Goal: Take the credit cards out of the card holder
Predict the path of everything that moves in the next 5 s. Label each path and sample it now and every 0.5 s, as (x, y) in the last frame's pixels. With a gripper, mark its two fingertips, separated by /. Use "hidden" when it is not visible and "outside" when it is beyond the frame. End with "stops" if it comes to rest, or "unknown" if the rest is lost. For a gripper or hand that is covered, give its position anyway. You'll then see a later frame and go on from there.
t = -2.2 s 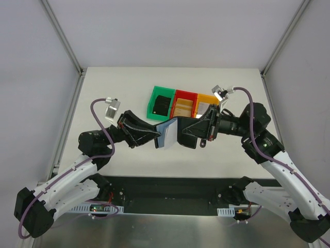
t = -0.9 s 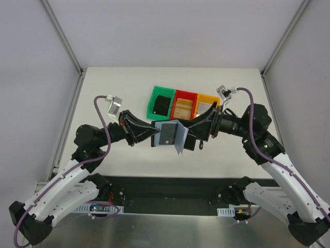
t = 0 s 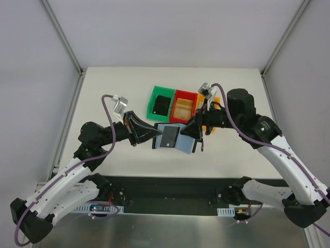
black card holder with blue sleeves: (175, 137) (175, 139) (172, 143) (167, 148) (168, 153) (171, 153) (173, 153) (173, 153) (173, 154) (177, 153) (177, 153)
black credit card: (169, 137) (169, 139) (166, 143) (161, 148) (163, 153) (165, 152) (167, 151) (168, 151) (168, 151) (172, 152) (172, 152)
robot's left gripper: (161, 130)/(161, 130) (161, 129)/(162, 135) (142, 129)/(150, 132) (130, 132)/(139, 134) (131, 134)/(141, 136) (132, 135)/(143, 136) (135, 136)/(145, 137) (138, 138)/(148, 139) (142, 142)/(152, 142) (145, 143)/(154, 143) (148, 142)/(156, 142)
robot's right gripper: (181, 131)/(187, 123) (182, 137)/(182, 137) (179, 141)/(179, 141) (169, 145)/(169, 145) (173, 152)/(173, 152) (177, 151)/(184, 150) (181, 145)/(190, 140) (178, 162)/(178, 162) (179, 162)/(179, 162) (182, 160)/(186, 158) (182, 166)/(182, 166)

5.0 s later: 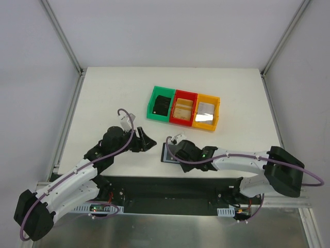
robot's left gripper: (149, 142)/(156, 142) (159, 147)/(162, 147) (165, 148)/(167, 148) (169, 147)/(170, 147) stops
robot's right gripper: (182, 166)/(182, 166) (185, 162)/(185, 162) (184, 157)/(185, 157) (177, 147)/(182, 146) (175, 148)/(178, 148) stops

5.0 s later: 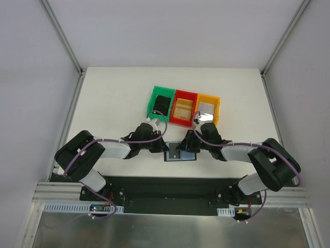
black card holder with blue sleeves: (180, 151) (181, 151) (181, 151) (182, 151) (183, 148) (184, 146) (183, 148) (179, 156) (177, 160) (176, 160) (173, 159)
black credit card: (174, 151) (175, 151) (175, 150) (176, 150) (176, 148) (176, 147) (177, 148) (175, 151) (173, 154) (172, 154) (167, 155)
robot's left gripper: (169, 149)/(169, 149) (169, 149)/(170, 149) (170, 148)/(170, 148) (170, 148)/(171, 148) (171, 147)/(171, 147) (171, 147)/(171, 147) (171, 147)/(172, 147) (173, 145)/(173, 145) (172, 147)/(173, 147) (168, 148)/(169, 148) (159, 150)/(159, 150)
robot's right gripper: (176, 148)/(180, 148) (177, 148)/(180, 149) (177, 148)/(180, 149) (178, 147)/(180, 148) (178, 144)/(180, 145) (178, 143)/(180, 144) (178, 145)/(180, 146) (174, 155)/(176, 156) (174, 153)/(177, 154) (185, 156)/(190, 156) (190, 164)/(196, 163)

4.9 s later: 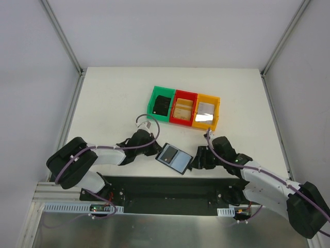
black card holder with blue sleeves: (174, 159) (169, 159) (166, 159) (166, 159) (166, 159) (166, 159) (166, 159) (165, 159) (164, 159) stops
black credit card: (169, 154) (163, 157) (161, 157) (160, 158) (159, 158) (159, 158) (159, 158) (159, 158) (158, 158) (157, 158) (156, 159)
robot's left gripper: (161, 149)/(161, 149) (154, 153)/(154, 153) (151, 155)/(154, 153) (146, 156)/(150, 154) (150, 154)/(151, 154) (155, 154)/(155, 153) (156, 155)/(156, 155) (156, 155)/(156, 155) (156, 154)/(157, 154) (157, 154)/(157, 154) (154, 156)/(155, 156)
robot's right gripper: (190, 165)/(196, 165) (187, 159)/(194, 159) (178, 156)/(185, 155) (168, 162)/(174, 161) (163, 153)/(169, 152) (160, 154)/(166, 154) (160, 154)/(165, 155) (160, 156)/(166, 156) (160, 156)/(164, 157) (162, 157)/(163, 157) (163, 155)/(164, 155)

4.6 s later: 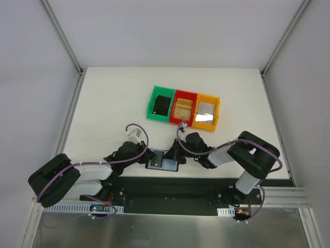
robot's left gripper: (156, 154)/(157, 154) (153, 155)/(154, 155) (150, 156)/(151, 156) (150, 157)/(151, 157) (151, 156)/(151, 156) (148, 153)/(150, 152) (153, 157)/(153, 156) stops
robot's right gripper: (163, 157)/(163, 157) (162, 155)/(165, 155) (164, 158)/(168, 159) (165, 159)/(168, 159) (171, 152)/(174, 153) (175, 150)/(180, 150) (164, 154)/(170, 154) (160, 153)/(165, 154) (160, 154)/(165, 155) (159, 155)/(163, 156) (160, 156)/(161, 157)

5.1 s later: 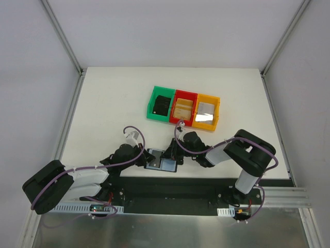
robot's left gripper: (155, 157)/(155, 157) (153, 157)/(154, 157) (147, 158)/(148, 158) stops
robot's right gripper: (160, 157)/(161, 157) (160, 157)/(161, 158) (160, 156)/(161, 156) (160, 155)/(161, 156) (161, 154)/(162, 154) (163, 154)/(163, 154) (165, 154)/(165, 154) (167, 154)/(167, 154) (166, 154)/(168, 155) (165, 154)/(167, 155) (162, 153)/(165, 155)

